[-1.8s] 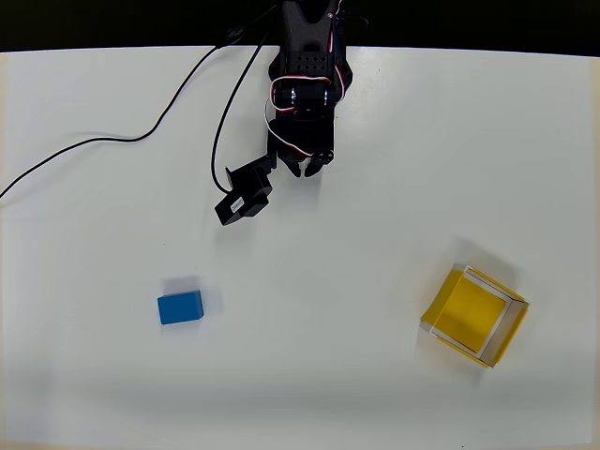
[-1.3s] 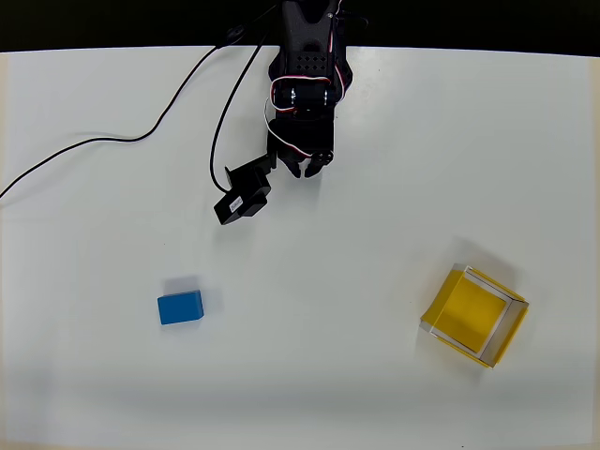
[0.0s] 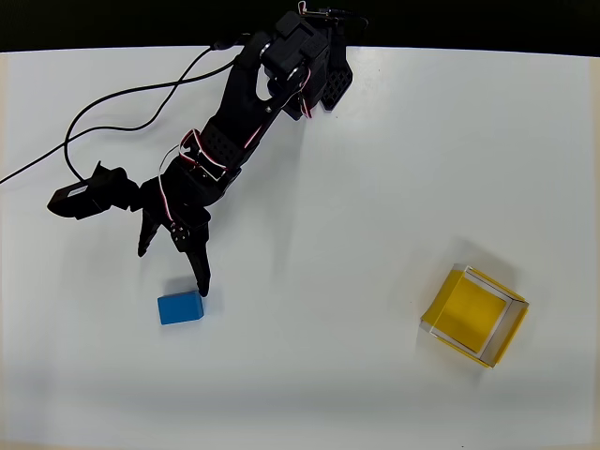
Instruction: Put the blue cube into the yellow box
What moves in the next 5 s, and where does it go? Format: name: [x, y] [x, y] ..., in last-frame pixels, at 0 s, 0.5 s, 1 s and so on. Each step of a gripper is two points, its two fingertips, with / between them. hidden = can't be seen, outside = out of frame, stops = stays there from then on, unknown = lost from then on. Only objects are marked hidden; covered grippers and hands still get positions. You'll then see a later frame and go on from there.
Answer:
blue cube: [180, 307] [180, 307] [180, 307] [180, 307] [179, 309] [177, 312] [175, 315] [174, 316] [172, 316] [176, 320] [262, 336]
gripper: [145, 254]/[192, 302] [133, 282]/[182, 328] [144, 305]/[198, 344] [153, 308]/[206, 342] [156, 305]/[199, 332] [157, 305]/[193, 326] [157, 306]/[191, 324] [157, 306]/[196, 326] [152, 312]/[188, 330] [157, 317]/[194, 334] [211, 343]/[256, 355]

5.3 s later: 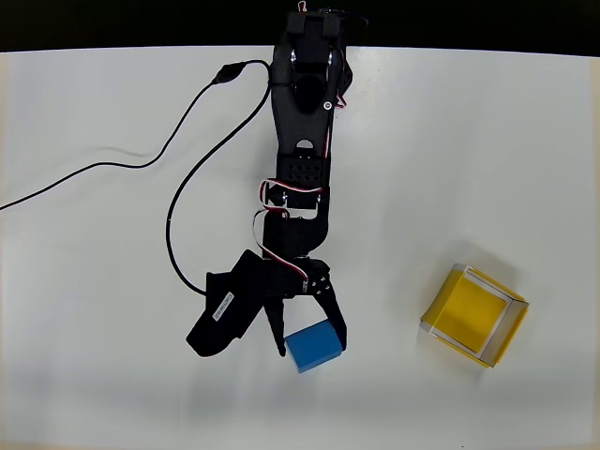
blue cube: [313, 346] [427, 329] [493, 337] [479, 336] [473, 331] [474, 321] [473, 312] [475, 305] stops
gripper: [280, 357]/[329, 358] [405, 351]/[452, 332] [474, 362]/[517, 336] [462, 350]/[503, 328] [454, 350]/[494, 331] [458, 338]/[496, 318] [460, 336]/[503, 309] [445, 359]/[475, 338] [352, 359]/[367, 354] [316, 289]/[316, 289] [310, 239]/[310, 239]

